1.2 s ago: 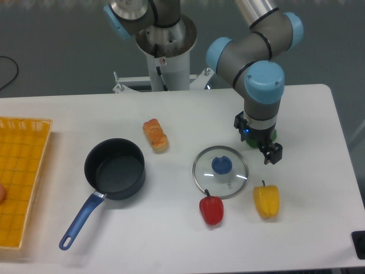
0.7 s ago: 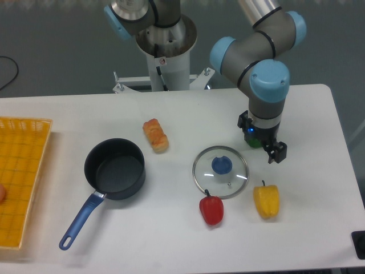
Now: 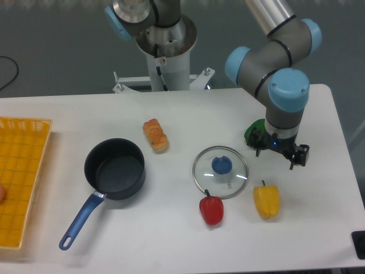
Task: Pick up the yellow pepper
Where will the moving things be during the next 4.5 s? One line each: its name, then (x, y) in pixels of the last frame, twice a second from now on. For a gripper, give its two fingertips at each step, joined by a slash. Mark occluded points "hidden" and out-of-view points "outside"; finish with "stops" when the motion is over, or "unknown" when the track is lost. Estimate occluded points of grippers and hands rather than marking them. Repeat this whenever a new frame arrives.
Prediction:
yellow bell pepper: (266, 201) (266, 201) (266, 201) (266, 201) (266, 201) (266, 201) (267, 201) (266, 195) (255, 183) (244, 174)
gripper: (292, 166)/(261, 155) (287, 173)/(254, 171) (288, 185)/(257, 184) (288, 188)/(257, 188) (283, 197)/(252, 196) (279, 199)/(253, 197) (274, 199)/(259, 198) (278, 193)/(262, 192) (264, 182)/(248, 180) (249, 169)/(235, 164)

